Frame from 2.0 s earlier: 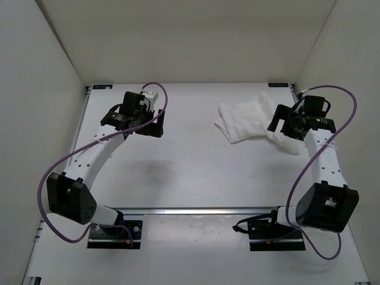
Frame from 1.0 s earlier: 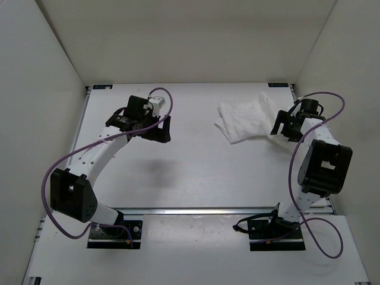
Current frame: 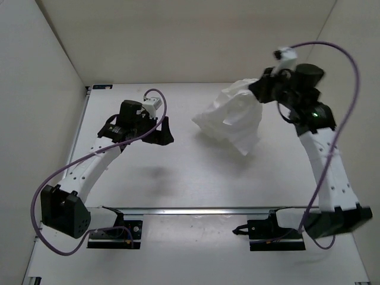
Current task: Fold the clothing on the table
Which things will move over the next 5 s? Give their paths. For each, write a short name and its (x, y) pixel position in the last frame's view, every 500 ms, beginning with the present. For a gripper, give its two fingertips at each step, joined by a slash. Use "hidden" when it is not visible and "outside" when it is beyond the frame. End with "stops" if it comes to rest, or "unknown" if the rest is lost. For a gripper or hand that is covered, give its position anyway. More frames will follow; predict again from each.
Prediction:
white pleated skirt: (233, 116) (230, 172) (230, 173) (230, 173) (230, 173) (230, 173) (228, 174) (222, 174) (224, 165) (227, 156) (224, 145)
robot's left gripper: (157, 134)/(174, 137) (160, 135)/(176, 139) (175, 142)/(190, 147) (186, 125)/(202, 128) (186, 124)/(201, 126) (187, 123)/(201, 125) (200, 126)/(214, 129) (192, 126)/(208, 128) (193, 130)/(206, 131) (199, 134)/(200, 134) (198, 85)/(198, 85)
robot's right gripper: (251, 87)/(251, 87) (257, 150)/(257, 150) (251, 158)/(267, 163) (269, 137)/(285, 145) (261, 141)/(276, 148) (265, 145)/(269, 146) (256, 139)/(256, 139) (248, 142)/(248, 142) (248, 140)/(248, 140) (248, 138)/(248, 138) (258, 86)/(258, 86)

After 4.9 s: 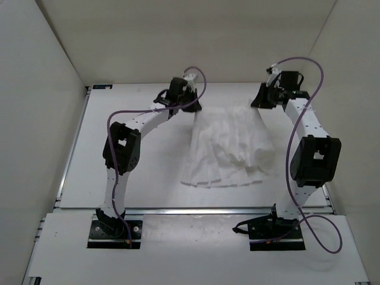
white pleated skirt: (229, 148) (207, 132) (194, 161) (192, 166) (191, 169) (191, 169) (191, 169) (191, 169) (190, 166) (188, 150) (190, 155)
robot's left gripper: (200, 107)/(200, 108) (185, 62)/(185, 63) (169, 143)/(169, 144) (169, 148)/(169, 148) (169, 155)/(169, 155) (168, 155)/(168, 155) (168, 156)/(168, 156) (167, 156)/(167, 156) (162, 153)/(163, 153) (166, 131)/(166, 131) (166, 146)/(166, 146)
robot's right gripper: (252, 105)/(252, 105) (261, 78)/(261, 78) (235, 153)/(235, 153) (235, 156)/(240, 155) (226, 159)/(238, 156) (216, 155)/(226, 151) (214, 154)/(221, 151) (213, 152)/(217, 151) (219, 145)/(219, 145) (230, 130)/(230, 130) (231, 150)/(231, 150)

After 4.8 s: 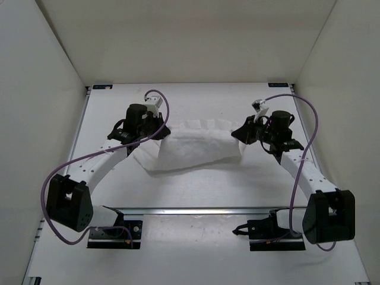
white pleated skirt: (189, 145) (192, 169) (191, 169) (185, 168) (183, 168) (182, 168) (181, 167) (187, 159) (200, 145) (199, 152) (196, 155)
robot's left gripper: (169, 130)/(169, 130) (160, 150)/(161, 150) (165, 157)/(165, 157) (152, 155)/(158, 154) (144, 147)/(160, 145) (153, 167)/(154, 167) (153, 172)/(153, 171) (163, 163)/(163, 163) (188, 151)/(188, 151) (195, 151)/(195, 151) (194, 152)/(195, 152)
robot's right gripper: (233, 134)/(233, 134) (230, 157)/(230, 157) (227, 156)/(227, 156) (226, 147)/(232, 147) (227, 148)/(242, 146) (224, 163)/(239, 162) (219, 164)/(229, 163) (227, 159)/(227, 159) (220, 126)/(220, 126) (197, 149)/(197, 149) (189, 154)/(189, 154)

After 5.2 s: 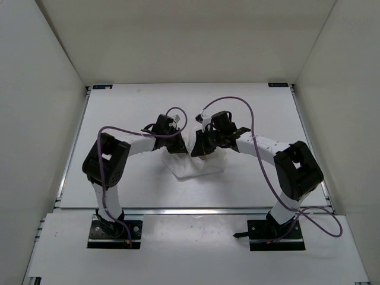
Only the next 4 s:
robot's left gripper: (187, 151)/(187, 151) (171, 156)/(171, 156) (178, 161)/(178, 161) (182, 158)/(182, 158) (171, 156)/(172, 156) (188, 131)/(192, 130) (188, 154)/(188, 154) (176, 156)/(181, 155) (157, 117)/(177, 117)
robot's right gripper: (192, 155)/(192, 155) (193, 154)/(193, 154) (187, 153)/(187, 153) (178, 161)/(185, 158) (196, 135)/(197, 134) (205, 151)/(205, 151) (212, 151)/(212, 151) (217, 148)/(218, 147) (229, 120)/(246, 119)

